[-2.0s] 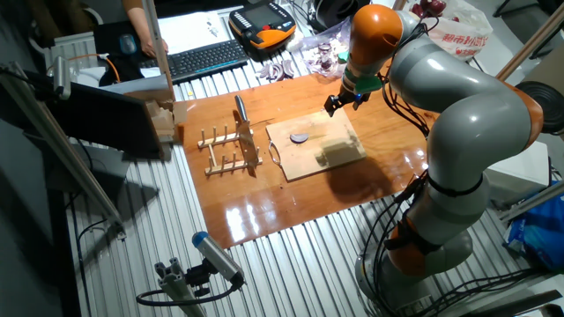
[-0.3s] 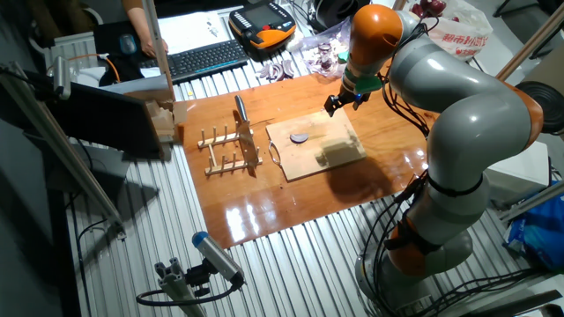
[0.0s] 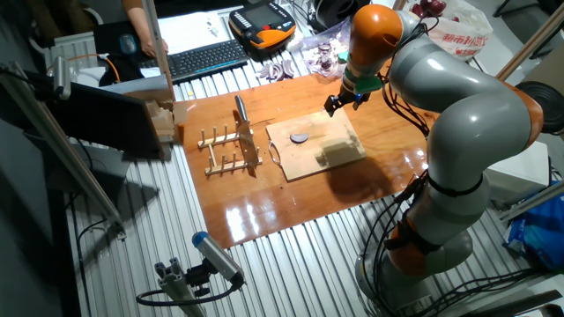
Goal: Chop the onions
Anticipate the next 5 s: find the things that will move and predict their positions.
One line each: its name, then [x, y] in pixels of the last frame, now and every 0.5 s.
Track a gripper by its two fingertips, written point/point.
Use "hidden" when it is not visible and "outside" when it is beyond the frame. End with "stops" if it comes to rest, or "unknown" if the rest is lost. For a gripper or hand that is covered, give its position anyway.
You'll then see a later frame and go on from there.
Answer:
gripper: [329, 115]/[351, 109] [329, 115]/[351, 109] [331, 116]/[348, 111] [336, 116]/[343, 113] [339, 115]/[340, 114] [340, 115]/[340, 115] [339, 115]/[339, 115] [339, 115]/[339, 115] [338, 114]/[338, 114] [321, 103]/[323, 102] [303, 111]/[304, 110]

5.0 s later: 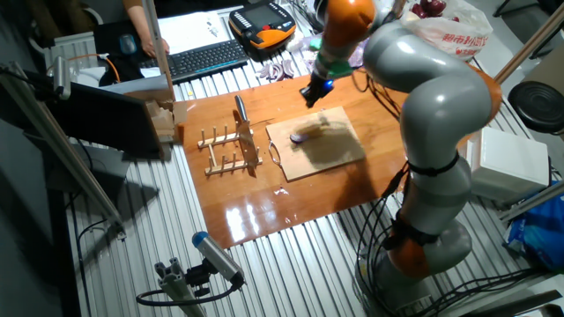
gripper: [305, 108]/[307, 108] [292, 115]/[292, 115] [278, 118]/[278, 118] [276, 119]/[276, 119] [264, 122]/[268, 121] [252, 128]/[260, 128] [250, 130]/[257, 130] [245, 136]/[252, 136] stops

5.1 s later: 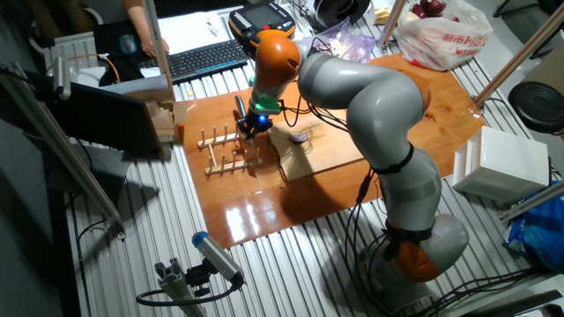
kitchen knife: [247, 137] [247, 137] [243, 132] [245, 124] [259, 115] [274, 111] [287, 112] [293, 114] stops
gripper: [245, 138]/[250, 138] [246, 138]/[247, 138] [239, 135]/[239, 135] [245, 126]/[246, 126] [259, 115]/[259, 115] [272, 113]/[272, 113] [286, 115]/[287, 115] stops

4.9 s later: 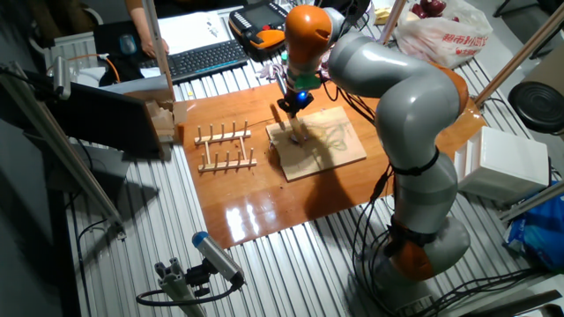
kitchen knife: [293, 113] [302, 107] [299, 112] [297, 115] [298, 113] [303, 110] [299, 113] [295, 119] [294, 123] stops
gripper: [291, 116]/[291, 116] [300, 109]/[300, 109] [296, 116]/[296, 116] [295, 118]/[295, 118] [299, 115]/[300, 115] [301, 114]/[302, 114] [297, 117]/[298, 117] [294, 122]/[294, 122] [292, 127]/[292, 126] stops

